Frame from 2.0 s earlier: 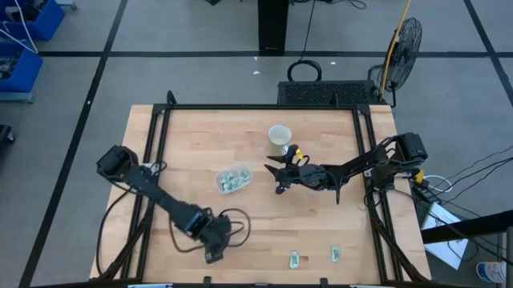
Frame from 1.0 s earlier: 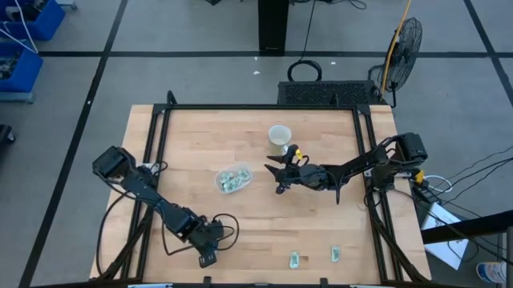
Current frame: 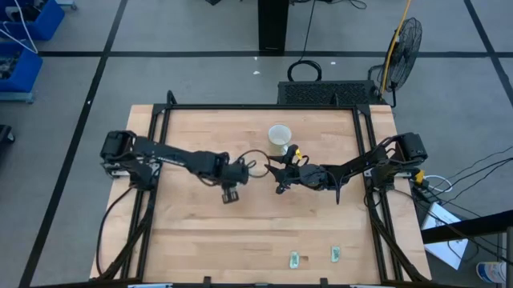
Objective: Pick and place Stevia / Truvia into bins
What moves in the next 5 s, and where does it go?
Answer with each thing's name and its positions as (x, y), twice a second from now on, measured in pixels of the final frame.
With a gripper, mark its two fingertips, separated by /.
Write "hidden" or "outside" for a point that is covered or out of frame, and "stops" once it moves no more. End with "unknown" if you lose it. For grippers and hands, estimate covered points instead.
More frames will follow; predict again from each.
light green sweetener packet: (335, 254) (335, 254) (335, 254) (335, 254) (335, 254) (335, 254) hidden hidden hidden hidden (325, 254)
robot's left gripper: (233, 180)/(233, 181) (237, 169)/(238, 170) (237, 168)/(238, 172) (255, 169)/(256, 175) (262, 174)/(263, 181) (268, 171)/(268, 178) (270, 162)/(271, 169) stops
robot's right gripper: (265, 164)/(267, 157) (265, 164)/(267, 157) (265, 173)/(266, 166) (293, 196)/(292, 188) (327, 229)/(325, 222) (334, 255)/(335, 250) (336, 257)/(337, 252) (338, 248)/(339, 244) (338, 254)/(339, 250) (339, 253)/(339, 250) (328, 249)/(328, 249)

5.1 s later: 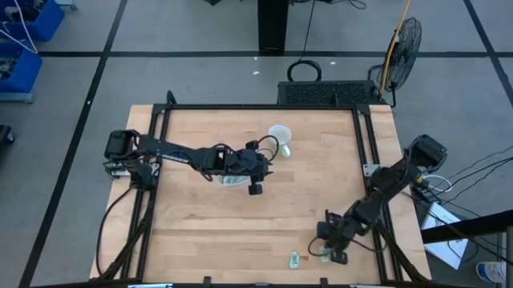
light green sweetener packet: (325, 254) (287, 199) (251, 168) (244, 169) (242, 172) (240, 173) (240, 173) hidden hidden hidden hidden
light green sweetener packet: (294, 259) (294, 259) (294, 259) (294, 259) (294, 259) (294, 259) (294, 259) (294, 259) (291, 251) (282, 230) (273, 210)
robot's left gripper: (272, 165)/(273, 172) (250, 154)/(252, 161) (225, 137)/(230, 143) (224, 137)/(229, 144) (225, 140)/(229, 147) (226, 146)/(230, 153) (242, 173)/(244, 180) (246, 175)/(248, 182) stops
robot's right gripper: (324, 245)/(324, 245) (284, 197)/(284, 197) (252, 165)/(252, 165) (251, 165)/(251, 165) (248, 171)/(248, 168) (262, 183)/(260, 176) (293, 226)/(291, 219) (298, 254)/(294, 246) (298, 259)/(294, 253) (296, 258)/(294, 253) (289, 244)/(289, 243)

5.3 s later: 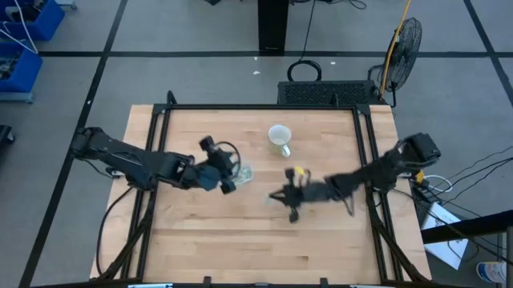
light green sweetener packet: (268, 198) (242, 174) (234, 173) stops
robot's left gripper: (238, 154)/(241, 161) (224, 139)/(228, 146) (221, 140)/(225, 147) (221, 142)/(225, 148) (200, 137)/(204, 144) (187, 147)/(190, 153) (202, 166)/(203, 173) (205, 168)/(205, 174) (202, 159)/(204, 166) stops
robot's right gripper: (269, 197)/(269, 196) (239, 165)/(239, 164) (239, 175)/(238, 172) (243, 164)/(242, 159) (291, 147)/(292, 141) (318, 162)/(318, 156) (324, 170)/(324, 164) (321, 175)/(320, 170) (324, 180)/(323, 174) (324, 192)/(322, 187) (323, 192)/(320, 187)

